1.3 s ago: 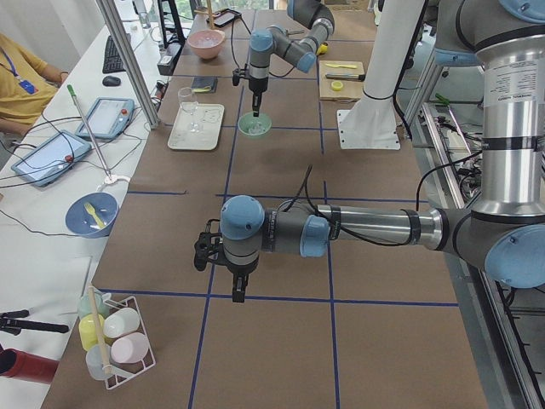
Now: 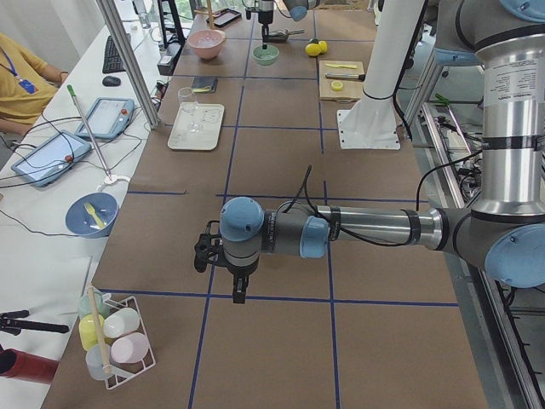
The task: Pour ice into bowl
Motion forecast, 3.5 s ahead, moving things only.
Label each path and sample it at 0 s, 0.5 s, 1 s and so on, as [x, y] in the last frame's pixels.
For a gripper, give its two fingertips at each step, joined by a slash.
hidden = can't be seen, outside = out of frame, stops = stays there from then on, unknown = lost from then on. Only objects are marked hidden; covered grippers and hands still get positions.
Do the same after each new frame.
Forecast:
robot's right gripper: [267, 48]/[267, 48] [273, 49]/[273, 49] [273, 51]/[273, 51] [270, 49]/[270, 45] [266, 26]/[264, 18] [271, 5]/outside [279, 6]/outside [278, 6]/outside

